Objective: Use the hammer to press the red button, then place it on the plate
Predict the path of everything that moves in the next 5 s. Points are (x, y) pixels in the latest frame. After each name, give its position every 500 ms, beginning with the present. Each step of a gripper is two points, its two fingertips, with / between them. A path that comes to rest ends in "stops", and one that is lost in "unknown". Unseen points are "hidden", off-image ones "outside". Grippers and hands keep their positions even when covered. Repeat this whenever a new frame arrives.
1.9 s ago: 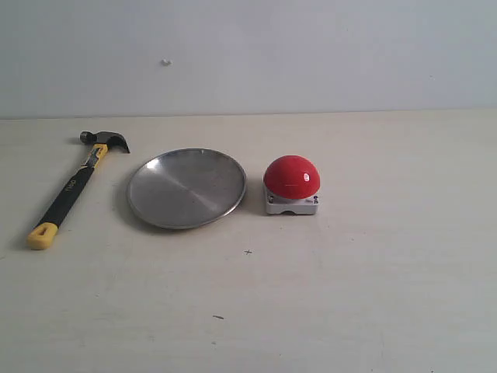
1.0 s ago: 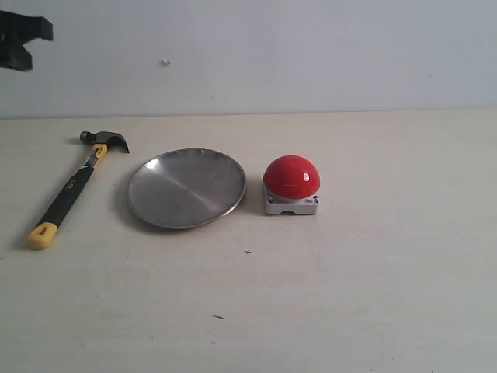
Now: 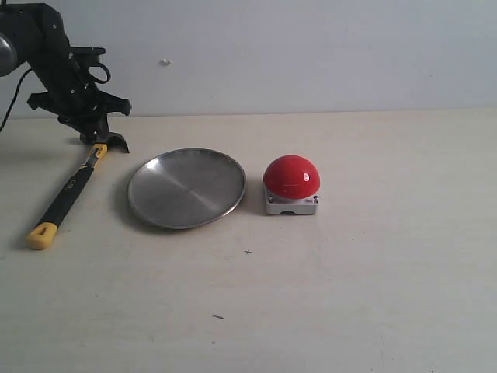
black and yellow claw hammer: (74, 186) (74, 186) (74, 186) (74, 186) (74, 186) (69, 174) (65, 162) (70, 165) (55, 189) (55, 192) (64, 183)
robot's left gripper: (91, 134)/(107, 135) (90, 141)/(106, 142) (78, 154)/(94, 155) (79, 156)/(104, 157) (87, 162)/(104, 163) (85, 158)/(101, 159) (84, 131)/(101, 132) (101, 138)/(119, 138) (67, 126)/(89, 125) (64, 123)/(88, 125) (75, 122)/(98, 124)

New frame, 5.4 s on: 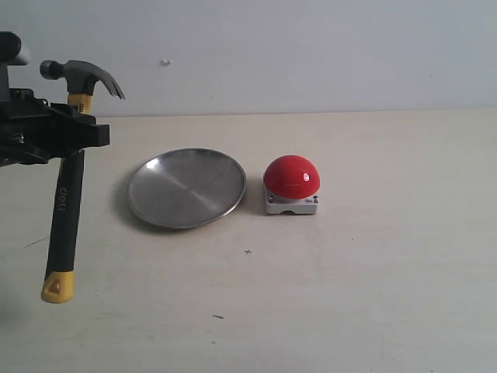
black and yellow claw hammer: (71, 175) (74, 165) (104, 154) (128, 139) (138, 136) (141, 139) (143, 142) (144, 143) (148, 142) (162, 149) (184, 141)
robot's left gripper: (75, 122)/(98, 124) (73, 112)/(96, 111) (100, 102)/(122, 101) (130, 83)/(150, 83) (139, 79)/(157, 77) (144, 82)/(162, 81) (146, 85)/(164, 83) (146, 86)/(164, 84) (151, 84)/(168, 81) (145, 75)/(179, 70) (128, 58)/(167, 56)
robot's right gripper: outside outside outside (336, 191)/(347, 192) (164, 178)/(201, 174) (115, 197)/(158, 184) (110, 200)/(153, 183) (112, 199)/(154, 183) (121, 190)/(147, 182) (137, 188)/(157, 184) (154, 178)/(174, 176)

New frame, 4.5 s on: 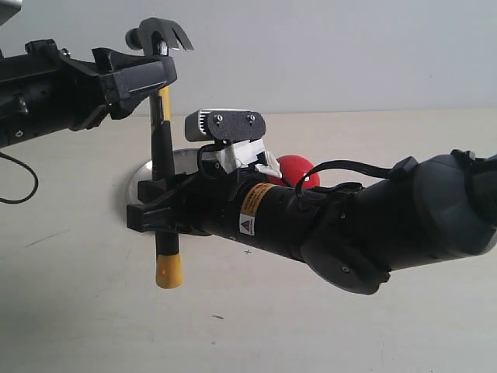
black and yellow claw hammer: (162, 149) (184, 141) (205, 133) (227, 124) (243, 144) (305, 160) (363, 190) (370, 165) (354, 204) (351, 195) (382, 124)
robot's left gripper: (145, 75)/(179, 70) (128, 58)/(167, 56) (52, 51)/(58, 50) outside outside outside stops
robot's right gripper: (137, 188)/(157, 184) (154, 178)/(174, 176) (199, 151)/(221, 147) (206, 149)/(230, 139) (224, 187)/(245, 175) (299, 169)/(320, 163) (341, 204)/(362, 200) (347, 179)/(368, 175) (335, 197)/(355, 193) (333, 206)/(352, 203) (353, 133)/(375, 133)

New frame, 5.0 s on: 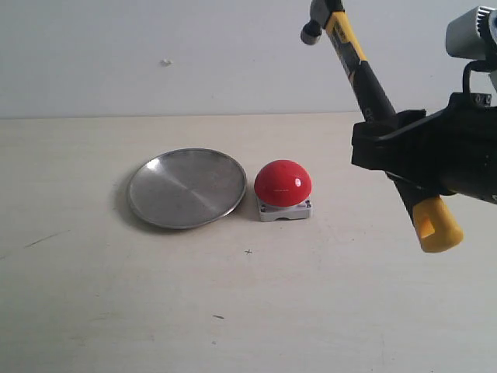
black and yellow claw hammer: (382, 124) (370, 137) (301, 131) (217, 116) (197, 141) (193, 167) (189, 176) (188, 180) (203, 192) (217, 205) (217, 211)
robot's right gripper: (353, 133)/(375, 133) (345, 150)/(366, 155) (268, 99)/(287, 111) (185, 107)/(200, 121) (180, 145)/(189, 160) (173, 161)/(177, 177) (173, 163)/(176, 179) (164, 167)/(169, 188) (155, 185)/(170, 220) (189, 182)/(220, 205) (193, 162)/(227, 174)

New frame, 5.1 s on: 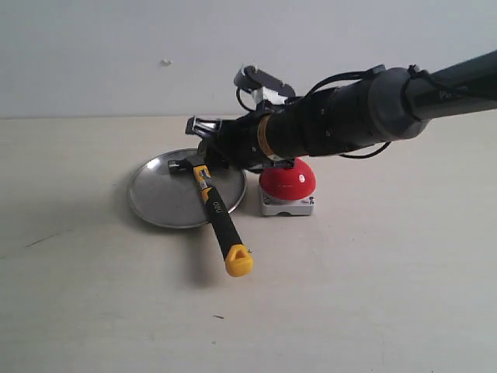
robot's right gripper: (196, 149)/(225, 160) (251, 100)/(251, 100) (377, 137)/(377, 137) (434, 85)/(435, 85) outside outside outside outside stops

